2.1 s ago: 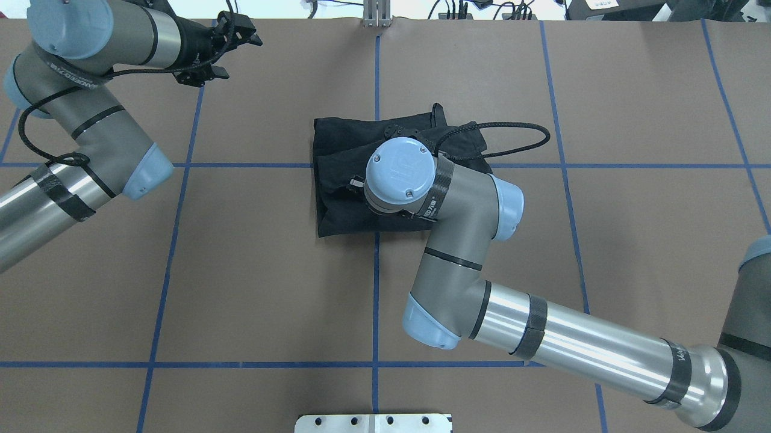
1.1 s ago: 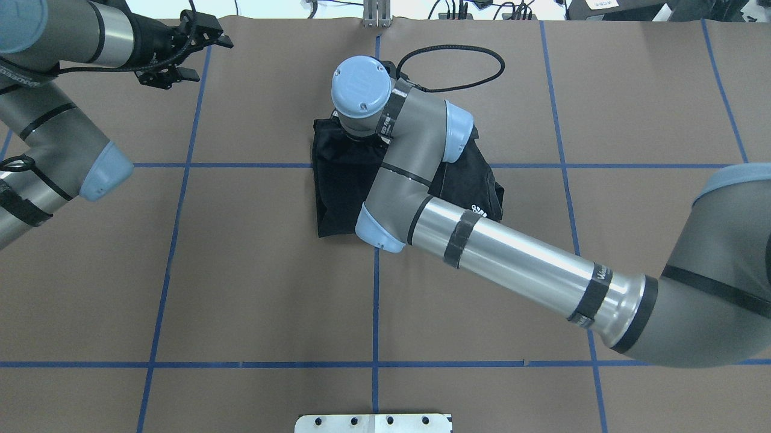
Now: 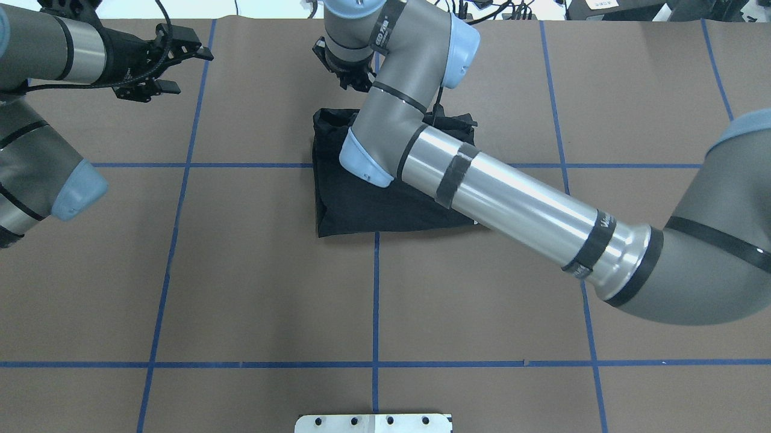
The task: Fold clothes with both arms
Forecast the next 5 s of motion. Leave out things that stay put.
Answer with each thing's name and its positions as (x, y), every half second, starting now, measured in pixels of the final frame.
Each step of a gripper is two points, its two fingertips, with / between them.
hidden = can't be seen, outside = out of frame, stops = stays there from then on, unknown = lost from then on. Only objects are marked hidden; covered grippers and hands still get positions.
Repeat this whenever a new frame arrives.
robot's left gripper: (180, 87)/(210, 56) (167, 77)/(199, 47) (154, 73)/(187, 43) (148, 76)/(181, 47) (146, 78)/(179, 48) (147, 77)/(180, 48) (148, 75)/(181, 44) (146, 71)/(180, 39) (143, 70)/(178, 37) (139, 72)/(177, 45) (96, 78)/(140, 75)
robot's right gripper: (346, 86)/(346, 86) (348, 149)/(348, 149) (346, 132)/(346, 132) (338, 85)/(338, 85) (365, 57)/(365, 57) (411, 104)/(411, 104) (427, 132)/(427, 132) (432, 103)/(432, 103) (435, 63)/(435, 63) (517, 52)/(517, 52) (638, 86)/(639, 86)

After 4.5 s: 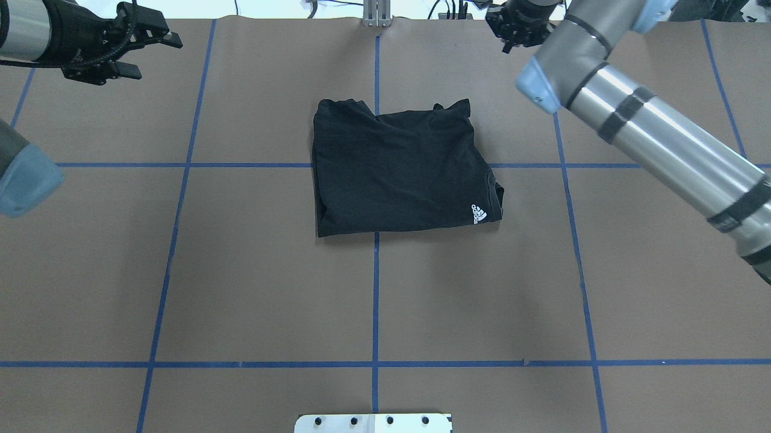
robot's left gripper: (139, 72)/(178, 45) (98, 78)/(142, 74) (41, 74)/(87, 88) outside/(38, 102) outside outside outside outside outside outside outside
robot's right gripper: (514, 51)/(514, 51) (636, 85)/(636, 85) (722, 119)/(755, 116) (764, 122)/outside (764, 137)/outside outside (770, 128)/outside outside outside outside outside

